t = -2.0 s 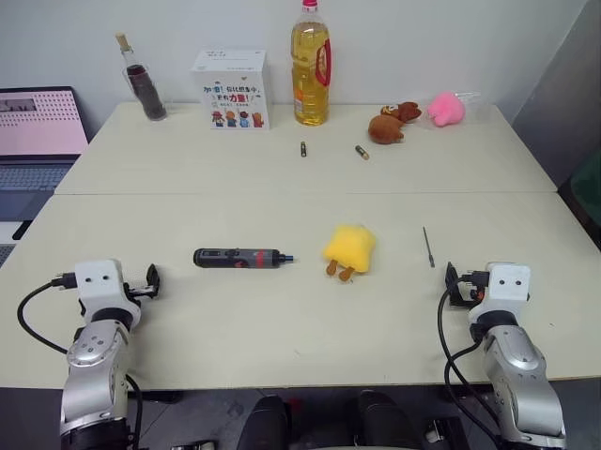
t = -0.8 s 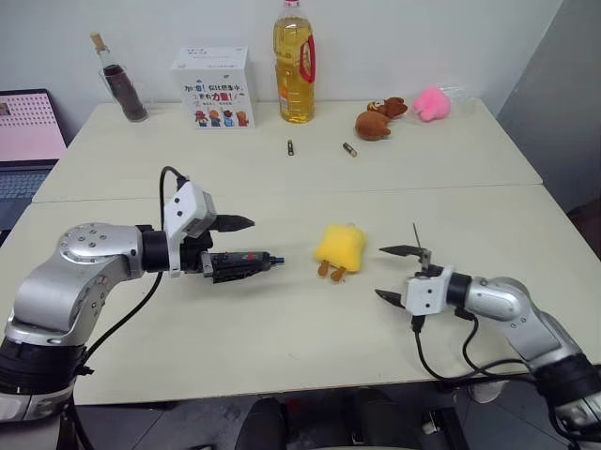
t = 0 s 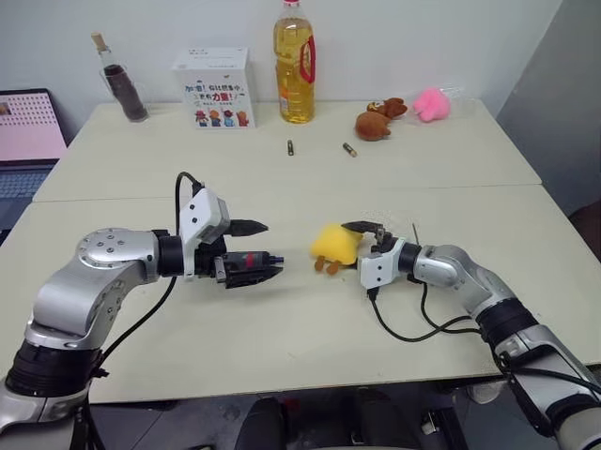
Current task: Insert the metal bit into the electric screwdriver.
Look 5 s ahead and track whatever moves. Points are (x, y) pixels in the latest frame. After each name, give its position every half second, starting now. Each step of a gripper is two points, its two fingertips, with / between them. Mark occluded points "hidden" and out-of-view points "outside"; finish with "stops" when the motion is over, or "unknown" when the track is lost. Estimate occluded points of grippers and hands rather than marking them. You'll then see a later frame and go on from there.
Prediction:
yellow plush toy: (336, 247) (341, 244) (395, 173) (394, 155) (370, 178) (377, 176) (374, 175) stops
left gripper: (269, 228)/(284, 269) (273, 220)/(289, 261) (286, 194)/(305, 233) (283, 195)/(305, 232) (280, 193)/(302, 230) (278, 189)/(293, 229) (269, 207)/(281, 241) (268, 202)/(269, 241) (258, 228)/(253, 266) (262, 243)/(260, 281) (263, 243)/(261, 280)
right gripper: (344, 264)/(341, 225) (347, 248)/(346, 235) (401, 177)/(407, 167) (408, 151)/(424, 134) (398, 170)/(426, 138) (393, 220)/(414, 189) (358, 247)/(382, 213) (353, 256)/(378, 223) (334, 287)/(356, 251) (325, 298)/(345, 260) (321, 298)/(343, 259)

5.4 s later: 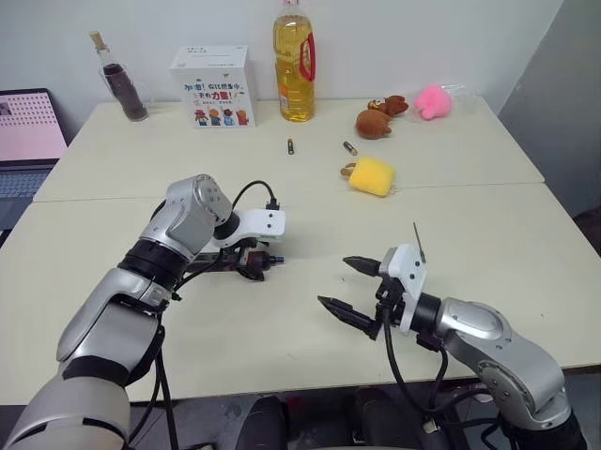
black electric screwdriver: (232, 261) (232, 261) (232, 261) (300, 212) (332, 208) (304, 236) (293, 245) (294, 244) (315, 239) (336, 234) (344, 232)
left gripper: (264, 244)/(262, 279) (262, 248)/(261, 276) (262, 252)/(261, 272) (331, 185)/(335, 202) (334, 175)/(355, 188) (310, 203)/(327, 218) (293, 216)/(311, 231) (293, 215)/(310, 232) (314, 210)/(332, 226) (335, 205)/(353, 221) (343, 204)/(361, 220)
right gripper: (317, 297)/(342, 259) (316, 296)/(341, 258) (318, 295)/(343, 257) (348, 246)/(377, 213) (356, 204)/(393, 173) (367, 229)/(400, 204) (387, 230)/(419, 211) (391, 234)/(422, 214) (398, 235)/(427, 220) (404, 236)/(433, 225) (406, 240)/(430, 232)

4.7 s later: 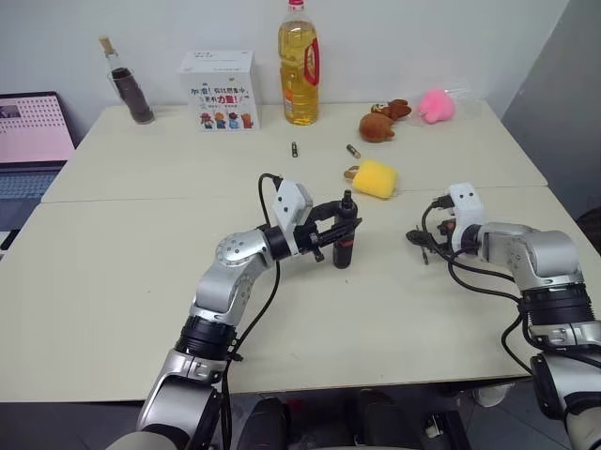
thin metal bit: (422, 245) (420, 245) (419, 245) (405, 233) (390, 163) (352, 125) (337, 141) (339, 152) (337, 154) (344, 161) (343, 167)
right gripper: (407, 236)/(435, 228) (408, 242)/(428, 235) (414, 245)/(422, 241) (401, 234)/(406, 231) (386, 166)/(390, 162) (347, 130)/(353, 125) (332, 145)/(338, 141) (335, 156)/(340, 152) (332, 157)/(338, 153) (339, 167)/(345, 162) (338, 173)/(343, 169)

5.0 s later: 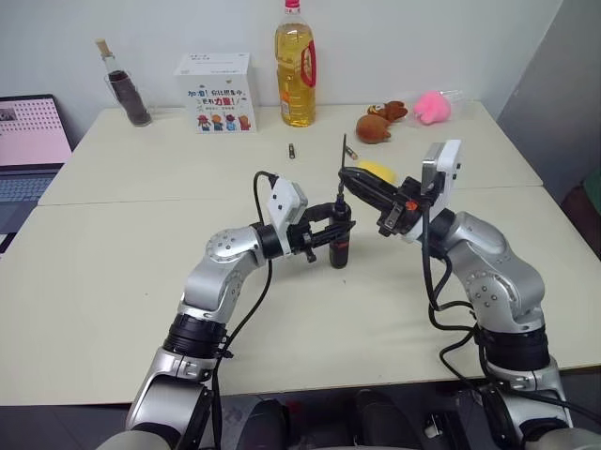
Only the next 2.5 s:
black electric screwdriver: (340, 233) (340, 233) (342, 230) (332, 215) (291, 222) (250, 229)
thin metal bit: (343, 167) (343, 172) (347, 166) (345, 149) (327, 184) (309, 219)
left gripper: (338, 205)/(356, 222) (340, 207)/(356, 225) (342, 204)/(359, 222) (335, 189)/(349, 206) (304, 205)/(313, 222) (272, 221)/(276, 237)
right gripper: (338, 173)/(343, 169) (338, 190)/(345, 183) (347, 200)/(362, 179) (382, 186)/(407, 149) (378, 226)/(403, 189) (374, 267)/(400, 229)

